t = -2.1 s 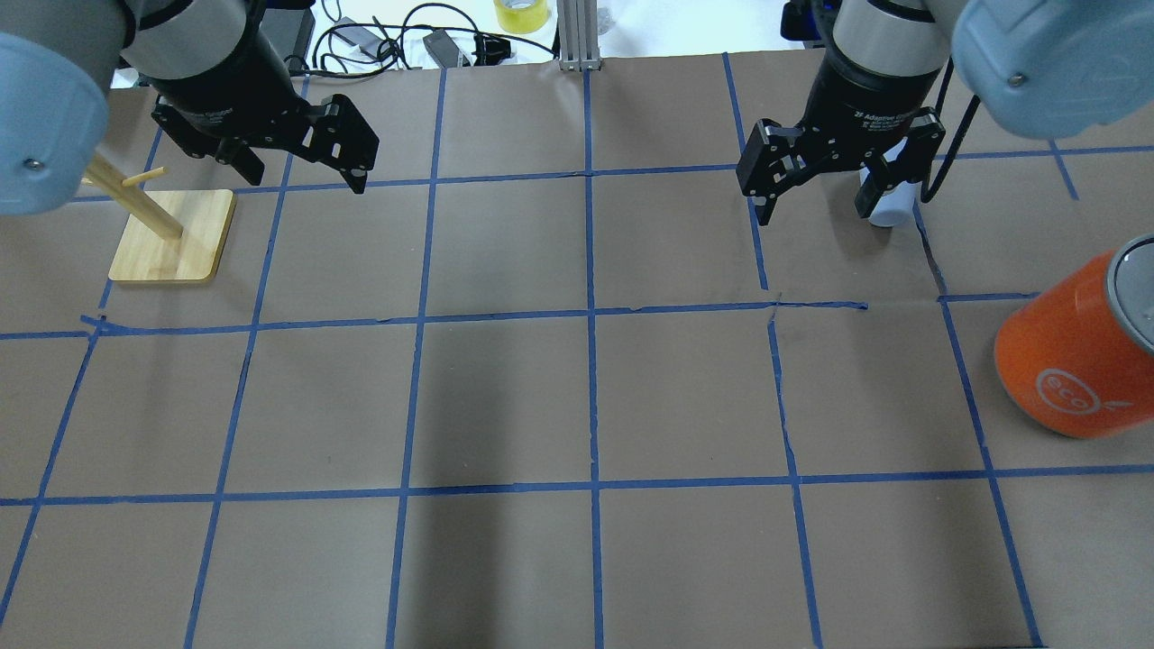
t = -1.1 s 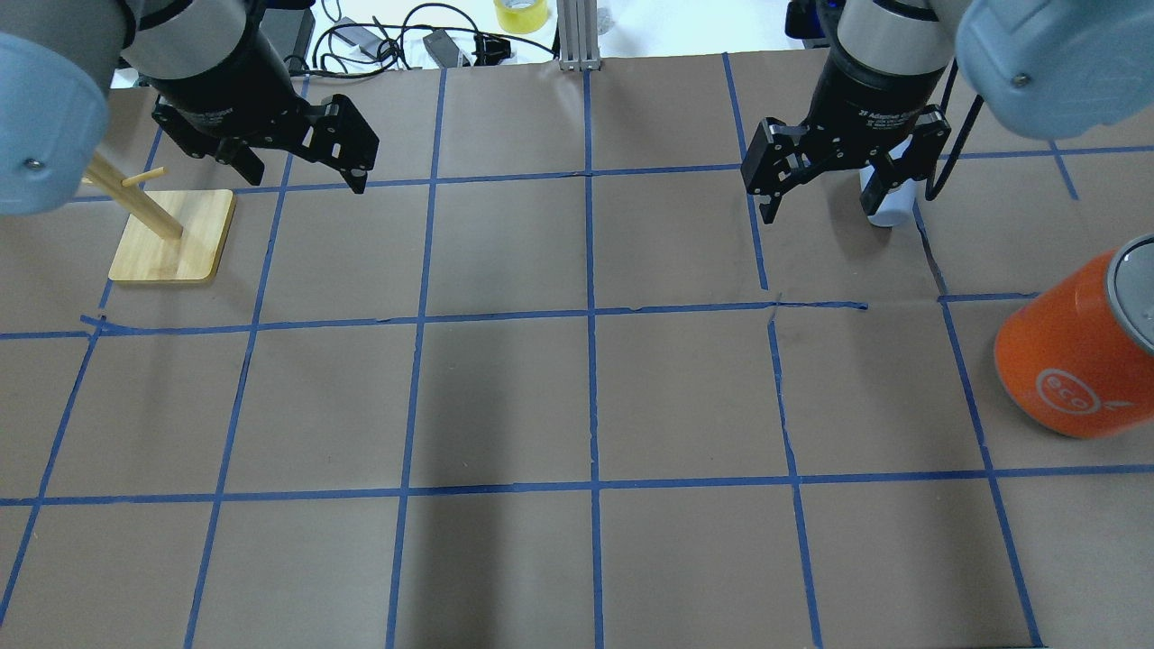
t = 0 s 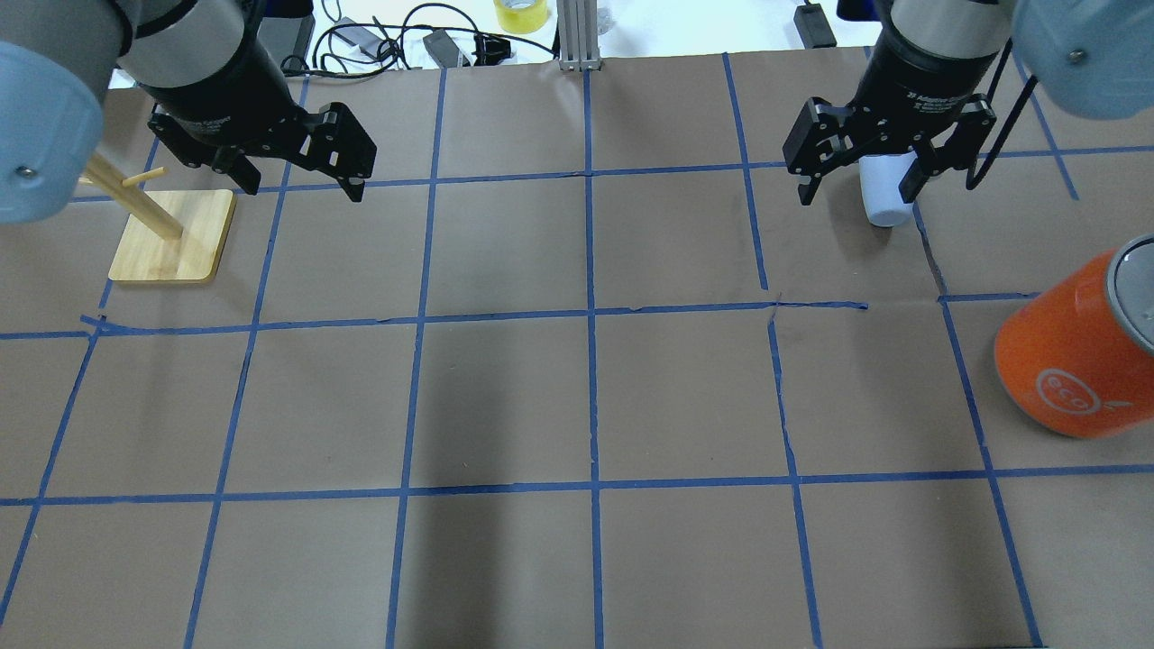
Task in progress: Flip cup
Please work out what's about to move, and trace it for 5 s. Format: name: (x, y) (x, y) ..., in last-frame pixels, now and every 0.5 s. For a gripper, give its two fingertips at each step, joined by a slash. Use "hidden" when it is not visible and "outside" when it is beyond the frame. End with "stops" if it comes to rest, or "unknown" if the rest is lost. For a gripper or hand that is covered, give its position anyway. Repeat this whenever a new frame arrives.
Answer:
light blue cup: (887, 184) (887, 184) (887, 184) (887, 184) (887, 184) (887, 184) (887, 184) (892, 163) (780, 153) (655, 165) (576, 205)
robot's right gripper: (804, 199)/(897, 197) (894, 165)/(986, 173) (887, 156)/(966, 163) (866, 178)/(934, 184) (861, 190)/(925, 194) (858, 183)/(921, 188) (856, 188)/(916, 192) (863, 172)/(915, 174) (776, 157)/(825, 143) (641, 189)/(672, 151) (568, 235)/(575, 188)

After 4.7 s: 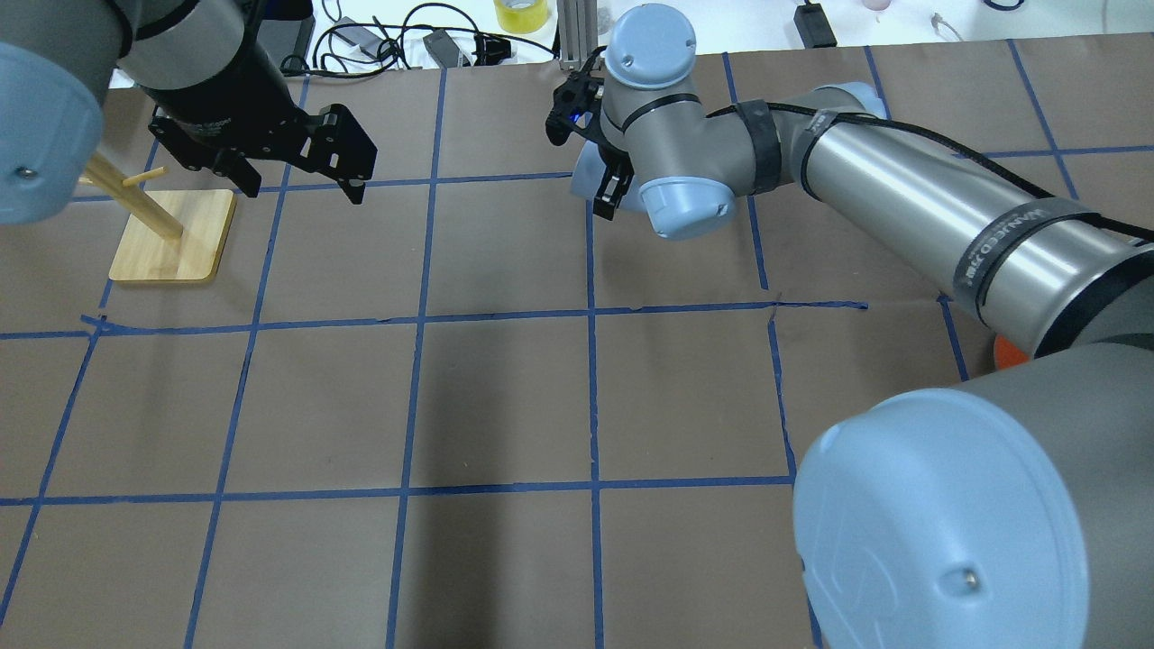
light blue cup: (611, 178) (553, 223) (523, 253) (520, 260) stops
robot's left gripper: (261, 190)/(356, 195) (261, 190)/(356, 195) (261, 190)/(356, 195) (261, 190)/(356, 195) (261, 191)/(355, 195) (260, 191)/(354, 195) (256, 192)/(349, 196) (308, 219)/(382, 210) (389, 245)/(446, 229) (445, 248)/(490, 225) (460, 258)/(501, 234)
robot's right gripper: (610, 207)/(630, 163) (545, 254)/(548, 207) (527, 283)/(527, 238) (524, 287)/(523, 241) (525, 289)/(525, 237) (523, 271)/(533, 213) (578, 217)/(618, 164) (737, 181)/(807, 157) (814, 188)/(904, 174) (818, 193)/(911, 184) (813, 184)/(905, 176)

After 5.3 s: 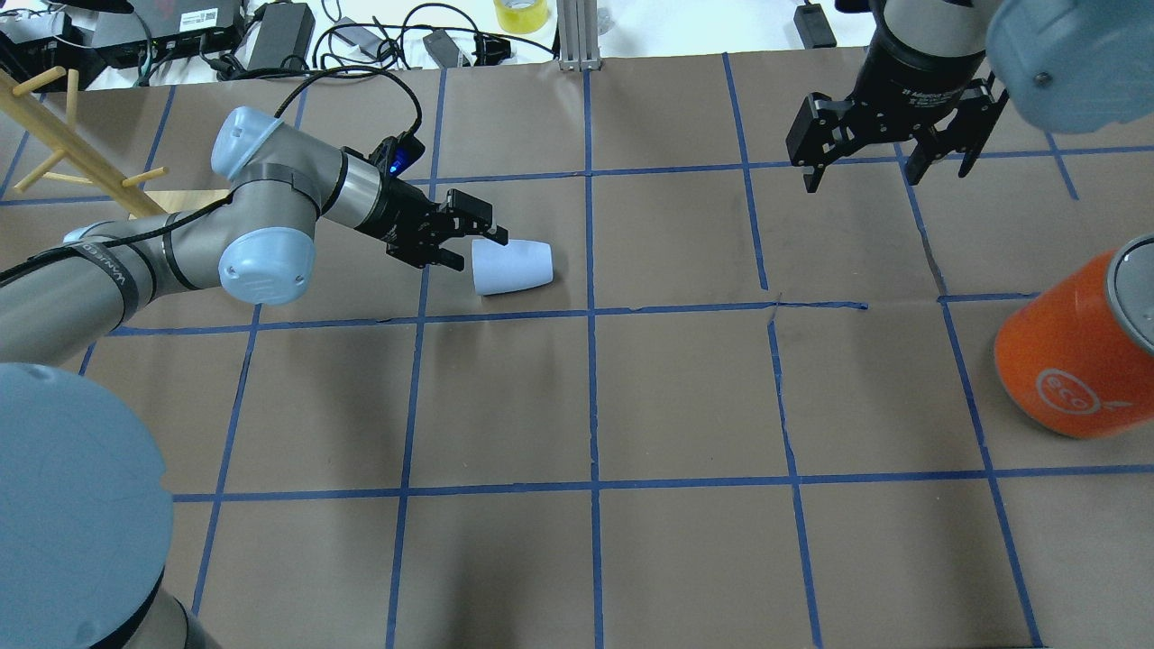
light blue cup: (512, 265) (511, 259) (509, 253) (483, 241) (433, 222) (391, 209) (367, 210) (343, 211) (332, 210) stops
robot's left gripper: (465, 262)/(505, 237) (486, 258)/(517, 233) (503, 240)/(512, 233) (503, 218)/(505, 217) (470, 173)/(472, 171) (382, 185)/(385, 185) (352, 189)/(355, 189) (353, 201)/(356, 201) (326, 189)/(359, 192) (320, 172)/(388, 179) (281, 175)/(366, 181)

